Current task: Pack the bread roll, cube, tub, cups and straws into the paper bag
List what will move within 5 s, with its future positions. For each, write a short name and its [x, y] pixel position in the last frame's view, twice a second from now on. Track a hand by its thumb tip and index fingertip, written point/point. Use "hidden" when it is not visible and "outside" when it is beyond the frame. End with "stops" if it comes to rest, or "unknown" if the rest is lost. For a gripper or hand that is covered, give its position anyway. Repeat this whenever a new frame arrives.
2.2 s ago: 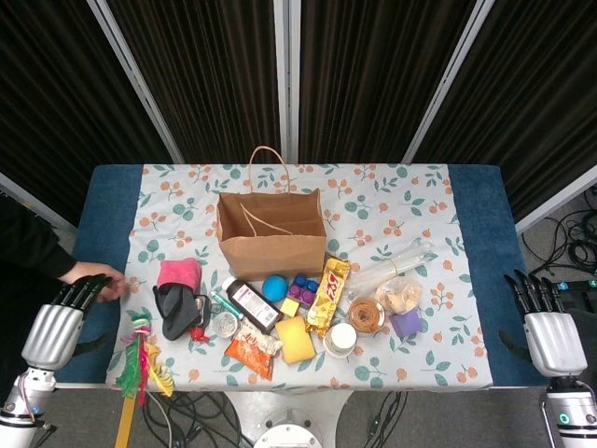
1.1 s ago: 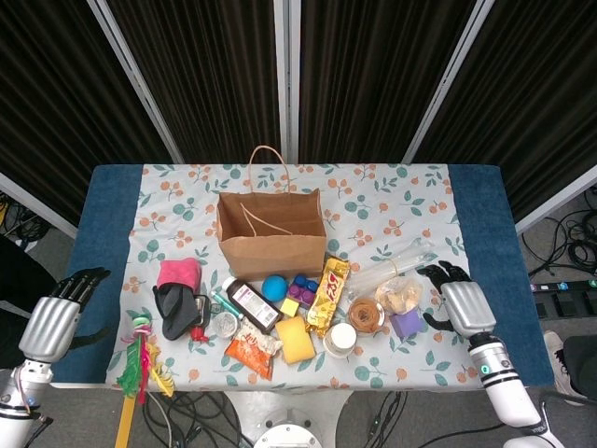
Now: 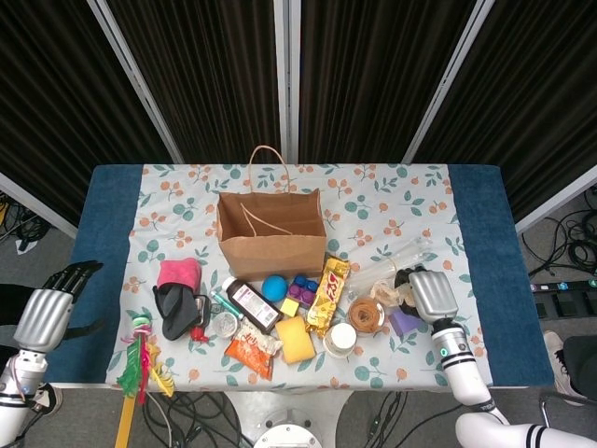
bread roll in clear wrapper: [393, 294] [395, 270] [349, 223] [278, 209] [277, 231] [274, 237] stops
purple cube: [405, 321] [405, 320] [405, 320] [405, 320] [405, 320] [405, 320] [405, 320] [405, 320] [404, 319] [392, 288] [328, 215]
right robot hand: [400, 305]/[395, 285] [404, 277]/[401, 257] [359, 231]/[354, 208] [284, 212]/[275, 184] [305, 232]/[295, 188] [377, 278]/[368, 234] [425, 334]/[415, 295] [413, 336]/[402, 299] [408, 333]/[398, 302] [395, 303]/[389, 273] [330, 233]/[326, 200]

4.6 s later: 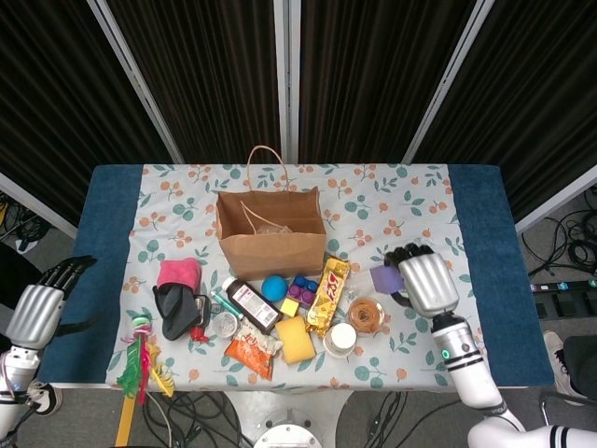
purple cube: [388, 278] [312, 200] [288, 218] [271, 231] stops
clear round tub with brown contents: [366, 315] [366, 315] [366, 315] [366, 315] [366, 315] [366, 315] [365, 315] [361, 295] [323, 240] [284, 202] [279, 217]
right robot hand: [392, 293]/[385, 263] [314, 218]/[311, 184] [347, 249]/[340, 197] [395, 304]/[385, 245] [382, 337]/[362, 285] [374, 338]/[352, 290] [368, 336]/[348, 293] [363, 316]/[350, 276] [325, 264]/[313, 219] [286, 225]/[271, 173] [288, 233]/[267, 164]

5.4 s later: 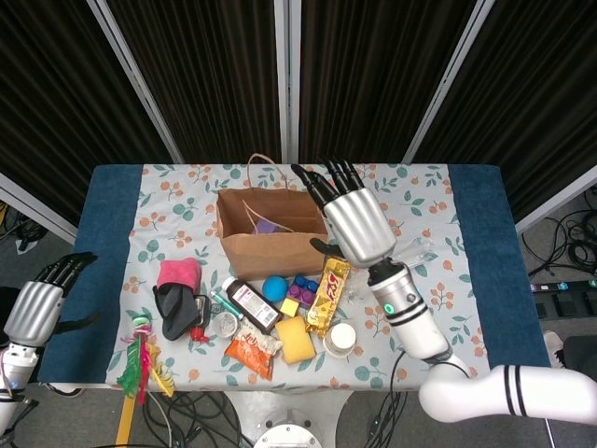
stack of white paper cups: [340, 340] [340, 340] [340, 340] [340, 340] [338, 328] [324, 259] [304, 198] [285, 209] [284, 233] [288, 237] [291, 235]
right robot hand: [311, 241]/[292, 166] [378, 345]/[352, 292] [354, 361]/[327, 312] [349, 358]/[327, 317] [343, 343]/[329, 312] [331, 285]/[325, 246] [309, 224]/[304, 182] [291, 227]/[277, 164] [340, 234]/[322, 164] [375, 254]/[357, 204] [395, 275]/[378, 245]

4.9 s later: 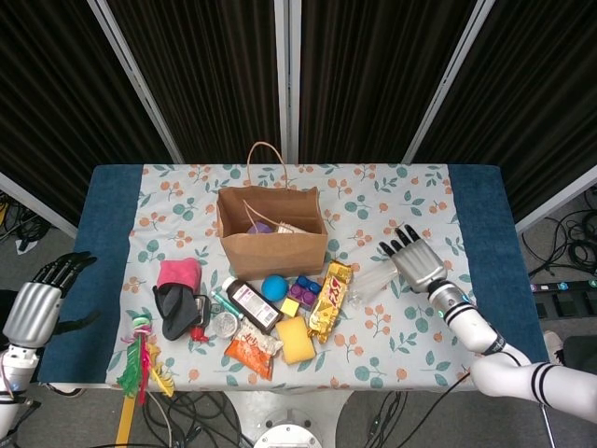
clear plastic pack of straws: [389, 271] [389, 271] [387, 263] [362, 228] [315, 190] [284, 192] [299, 182] [275, 203] [274, 214] stops
left robot hand: [98, 313]/[97, 259] [94, 310]/[92, 257] [97, 312]/[95, 259] [100, 315]/[99, 263] [102, 315]/[101, 262] [105, 311]/[104, 258] [104, 310]/[103, 257] [104, 311]/[102, 257] [102, 313]/[102, 260] [105, 318]/[106, 265] [106, 323]/[108, 272]
right robot hand: [397, 274]/[380, 244] [387, 276]/[371, 251] [386, 270]/[373, 247] [360, 240]/[356, 212] [305, 203]/[315, 175] [278, 204]/[289, 175] [291, 196]/[302, 168] [269, 217]/[282, 184] [279, 231]/[288, 162] [379, 265]/[393, 184] [486, 322]/[488, 253]

